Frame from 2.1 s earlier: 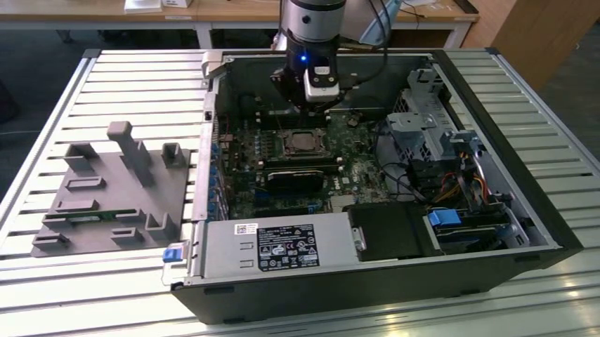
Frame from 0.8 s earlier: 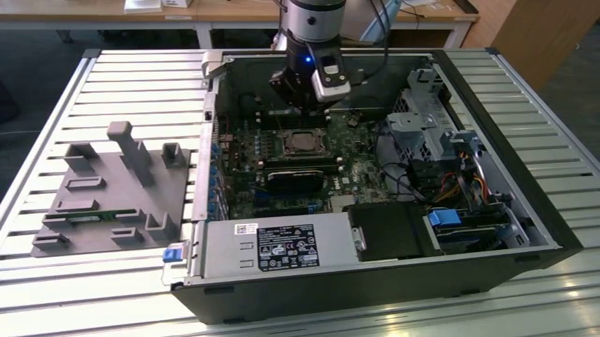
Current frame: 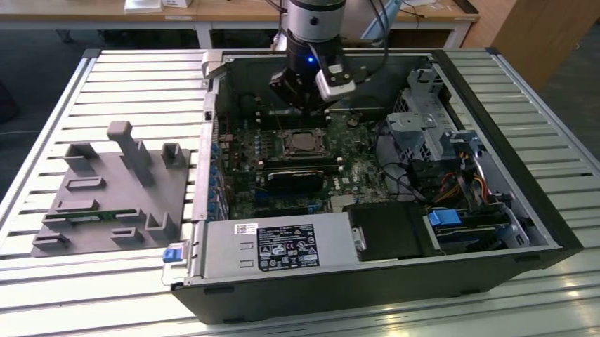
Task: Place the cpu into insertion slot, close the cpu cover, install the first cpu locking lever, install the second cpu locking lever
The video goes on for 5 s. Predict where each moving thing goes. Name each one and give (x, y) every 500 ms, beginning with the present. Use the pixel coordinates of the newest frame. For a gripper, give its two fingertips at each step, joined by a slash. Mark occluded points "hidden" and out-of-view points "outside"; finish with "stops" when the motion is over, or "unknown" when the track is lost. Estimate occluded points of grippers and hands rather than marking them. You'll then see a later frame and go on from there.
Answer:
gripper: (304, 129)/(304, 129) (305, 129)/(304, 129) (305, 129)/(305, 128) (305, 128)/(305, 128) (305, 128)/(305, 128) (305, 128)/(305, 128) (304, 129)/(304, 129) (300, 129)/(300, 129) (296, 129)/(295, 129) (292, 129)/(292, 129) (289, 129)/(289, 129)

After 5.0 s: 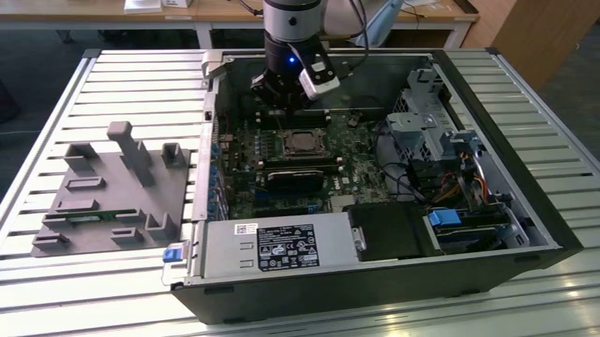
gripper: (289, 129)/(289, 129) (288, 129)/(288, 129) (287, 129)/(287, 129) (286, 129)/(285, 129) (281, 129)/(280, 129) (278, 129)/(278, 129) (277, 129)/(276, 129) (275, 129)/(275, 129) (273, 128)/(273, 128) (270, 127)/(270, 127) (269, 125)/(268, 125)

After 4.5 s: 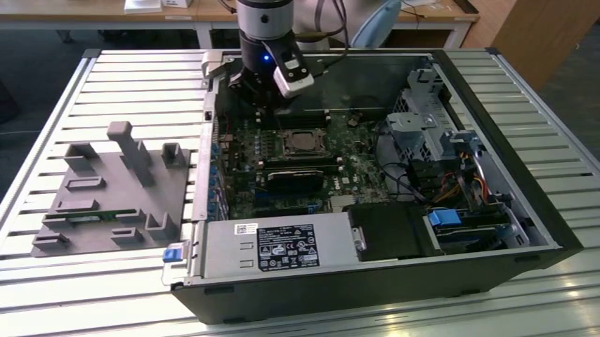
gripper: (270, 127)/(270, 127) (269, 125)/(268, 125) (268, 122)/(268, 122) (268, 120)/(267, 120) (266, 119)/(266, 119) (265, 118)/(265, 118) (265, 118)/(265, 118) (266, 118)/(265, 118) (268, 118)/(268, 118) (272, 118)/(272, 118) (278, 118)/(277, 118)

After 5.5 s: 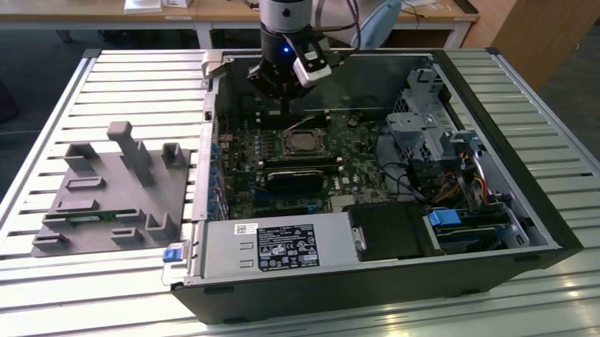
gripper: (284, 118)/(283, 118) (287, 118)/(287, 118) (287, 116)/(287, 116) (287, 118)/(287, 118) (289, 120)/(289, 120) (291, 121)/(290, 121) (293, 122)/(293, 122) stops

